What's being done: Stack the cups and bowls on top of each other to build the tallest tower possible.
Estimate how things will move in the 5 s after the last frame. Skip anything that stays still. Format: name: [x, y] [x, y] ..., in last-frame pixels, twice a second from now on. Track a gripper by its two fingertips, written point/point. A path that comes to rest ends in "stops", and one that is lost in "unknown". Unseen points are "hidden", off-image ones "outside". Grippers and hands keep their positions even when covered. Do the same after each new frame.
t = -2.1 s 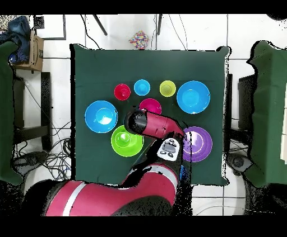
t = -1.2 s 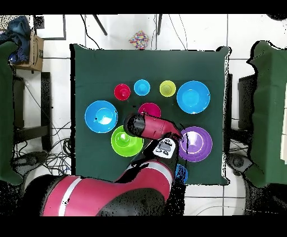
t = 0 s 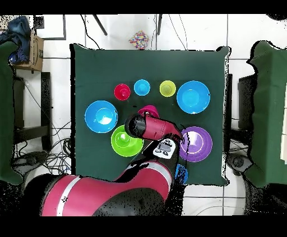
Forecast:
magenta bowl: [148, 114] [148, 113] [150, 112] [153, 112] [155, 110] [154, 109] [150, 109] [152, 106] [157, 108] [154, 110] [147, 109]
gripper: [155, 120]/[156, 122] [155, 119]/[156, 121] [157, 120]/[157, 120] [160, 120]/[160, 121] [162, 119]/[162, 119] [158, 120]/[158, 120] [154, 119]/[154, 119] [158, 115]/[158, 115] [163, 118]/[163, 118] [159, 123]/[159, 123] [149, 122]/[149, 122]

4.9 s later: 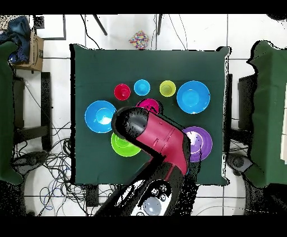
magenta bowl: [148, 110] [139, 108] [140, 105] [143, 108] [139, 107] [134, 103] [146, 90] [141, 92] [118, 98] [119, 96] [130, 93]
gripper: [153, 122]/[153, 122] [142, 121]/[142, 121] [141, 117]/[141, 117] [144, 120]/[144, 120] [141, 120]/[141, 120] [133, 119]/[133, 119] [148, 102]/[148, 102] [143, 105]/[143, 105] [113, 112]/[113, 112] [119, 109]/[119, 109] [133, 105]/[133, 105]

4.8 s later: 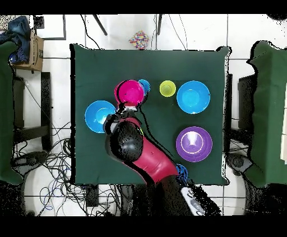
magenta bowl: [130, 93] [129, 94] [124, 101] [125, 106] [131, 104] [134, 103] [140, 102] [137, 102] [136, 98] [134, 99] [120, 109]
gripper: [131, 106]/[131, 106] [129, 107]/[129, 107] [120, 117]/[120, 117] [127, 119]/[127, 119] [132, 118]/[132, 118] [135, 116]/[135, 116] [141, 115]/[141, 115] [137, 116]/[137, 116] [136, 111]/[136, 111] [136, 110]/[136, 110] [119, 122]/[119, 122]

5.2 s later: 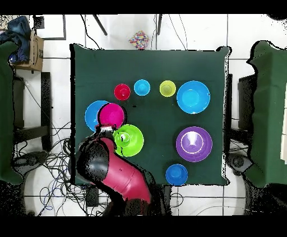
magenta bowl: [112, 116] [120, 114] [134, 107] [122, 109] [124, 108] [125, 108] [123, 109] [130, 111] [125, 113] [125, 114] [125, 115]
gripper: [112, 130]/[112, 130] [122, 127]/[122, 127] [138, 117]/[138, 117] [120, 123]/[120, 123] [124, 122]/[124, 122] [127, 121]/[127, 121] [123, 123]/[123, 123] [131, 124]/[131, 124] [125, 126]/[125, 126] [125, 127]/[125, 127] [125, 129]/[125, 129]

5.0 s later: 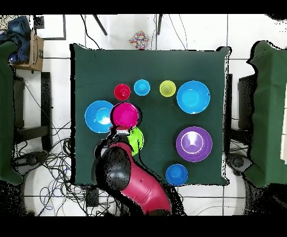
magenta bowl: [125, 115] [124, 116] [122, 118] [120, 122] [125, 127] [133, 126] [139, 124] [139, 124] [133, 125] stops
gripper: [125, 129]/[125, 129] [125, 129]/[125, 129] [124, 130]/[124, 130] [120, 134]/[120, 134] [124, 140]/[124, 140] [132, 139]/[132, 139] [141, 135]/[141, 135] [140, 136]/[140, 136] [135, 138]/[135, 138] [132, 138]/[132, 138] [133, 135]/[133, 135]

